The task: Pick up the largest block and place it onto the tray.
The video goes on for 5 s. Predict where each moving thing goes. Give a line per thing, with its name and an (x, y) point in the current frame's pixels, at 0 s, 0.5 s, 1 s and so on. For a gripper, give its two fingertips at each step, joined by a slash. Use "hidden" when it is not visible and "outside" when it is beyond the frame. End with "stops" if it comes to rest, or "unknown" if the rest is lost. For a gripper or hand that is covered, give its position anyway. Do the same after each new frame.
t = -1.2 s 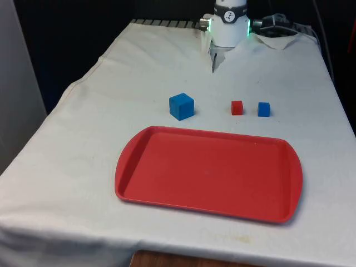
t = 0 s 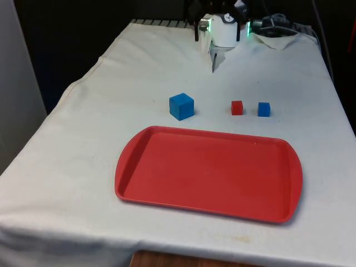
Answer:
large blue cube: (181, 106) (181, 106) (181, 106) (181, 106) (181, 106) (181, 106) (181, 106) (182, 106) (182, 103) (181, 94) (179, 84)
black two-finger gripper: (197, 41)/(238, 41) (188, 58)/(227, 60) (182, 73)/(219, 76) (178, 83)/(213, 88) (174, 90)/(208, 98) (170, 92)/(202, 102) (166, 96)/(197, 107) (166, 102)/(191, 112) (168, 101)/(187, 109) (166, 93)/(186, 101) (163, 83)/(184, 91)

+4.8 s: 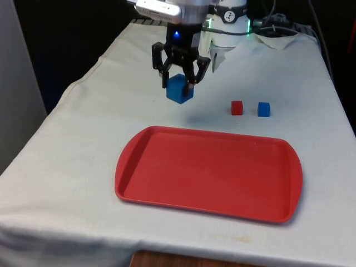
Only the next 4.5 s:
large blue cube: (180, 88) (177, 78) (174, 86) (180, 100) (194, 119) (210, 140) (214, 150) (215, 158) (215, 161) (215, 161)
black two-finger gripper: (164, 87)/(185, 95) (161, 76)/(183, 85) (156, 84)/(181, 93) (162, 99)/(188, 108) (175, 118)/(202, 127) (192, 140)/(219, 149) (195, 149)/(224, 158) (195, 154)/(226, 164) (191, 150)/(233, 163) (190, 139)/(234, 152)

